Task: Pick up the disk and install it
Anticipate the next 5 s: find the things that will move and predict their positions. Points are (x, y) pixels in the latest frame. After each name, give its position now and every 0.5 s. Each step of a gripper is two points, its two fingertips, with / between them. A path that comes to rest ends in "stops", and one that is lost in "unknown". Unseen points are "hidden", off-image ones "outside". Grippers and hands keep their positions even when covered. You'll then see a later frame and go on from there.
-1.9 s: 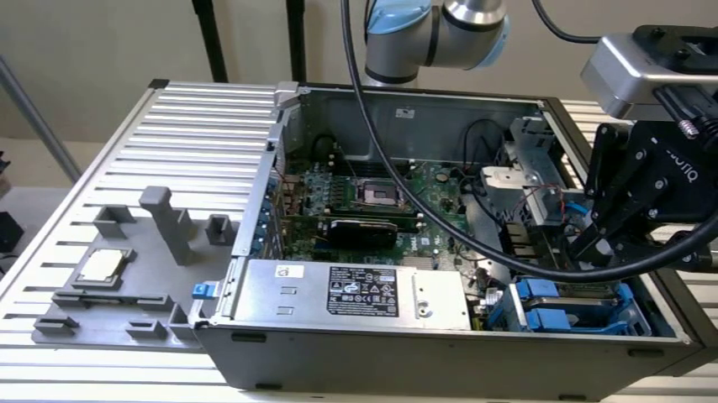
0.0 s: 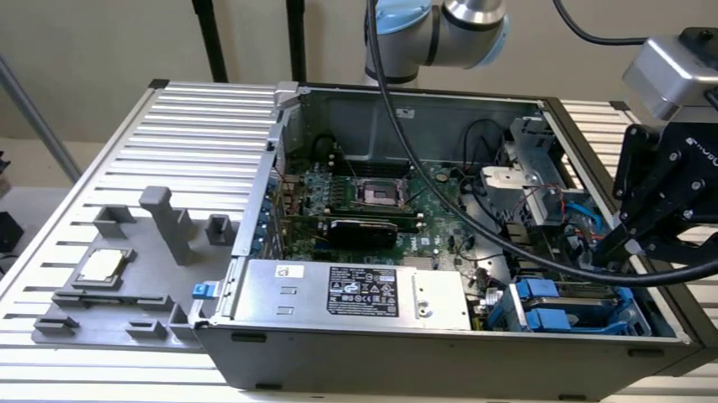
gripper: (608, 252)/(608, 253) (622, 252)/(622, 253) (631, 254)/(631, 254) (632, 254)/(633, 255) (624, 255)/(624, 255) (611, 259)/(611, 260) (597, 261)/(598, 262) (591, 255)/(594, 261) (584, 245)/(595, 267) (569, 241)/(583, 270) (567, 247)/(580, 276)

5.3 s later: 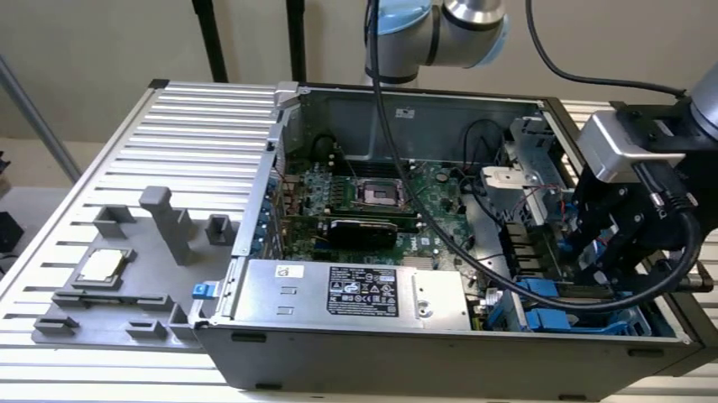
gripper: (570, 250)/(583, 280) (580, 254)/(593, 285) (595, 256)/(609, 288) (608, 256)/(623, 288) (613, 255)/(628, 287) (615, 257)/(631, 289) (622, 253)/(638, 286) (620, 254)/(638, 287) (616, 258)/(635, 291) (616, 260)/(636, 292) (616, 266)/(632, 290)

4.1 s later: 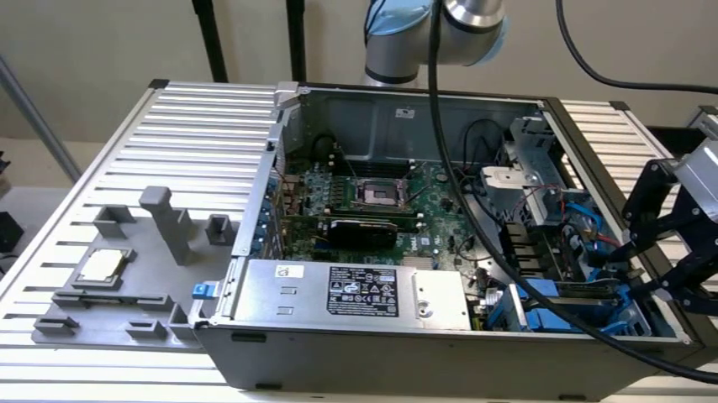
gripper: (616, 259)/(635, 291) (615, 260)/(636, 292) (616, 267)/(632, 289) (617, 272)/(627, 287) (616, 275)/(626, 287) (618, 278)/(623, 284) (615, 276)/(619, 282) (599, 275)/(604, 281) (593, 275)/(598, 281) stops

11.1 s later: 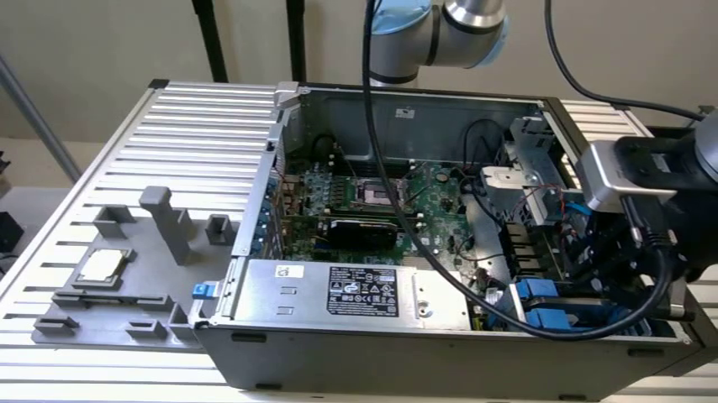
gripper: (580, 277)/(582, 284) (581, 276)/(583, 282) (584, 276)/(585, 282) (583, 278)/(584, 284) (582, 278)/(584, 285) (582, 274)/(586, 287) (580, 271)/(583, 285) (562, 270)/(566, 284) (553, 268)/(557, 282) stops

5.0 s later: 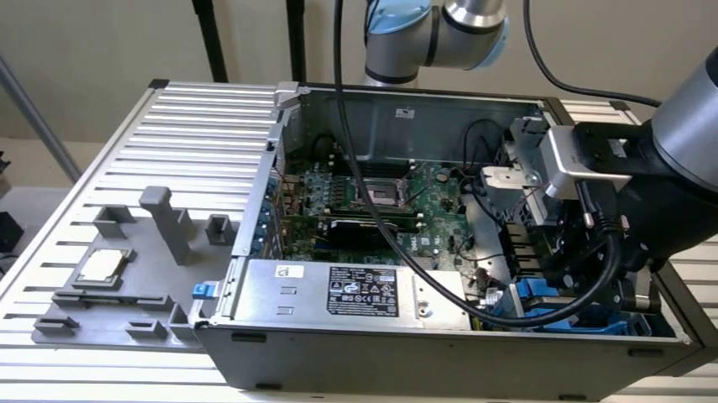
gripper: (553, 268)/(556, 281) (553, 268)/(556, 281) (557, 263)/(560, 277) (568, 247)/(571, 261) (576, 239)/(580, 253) (583, 236)/(588, 251) (591, 230)/(598, 252) (591, 234)/(598, 256) (589, 237)/(596, 259) (590, 245)/(594, 257) (589, 249)/(594, 260)

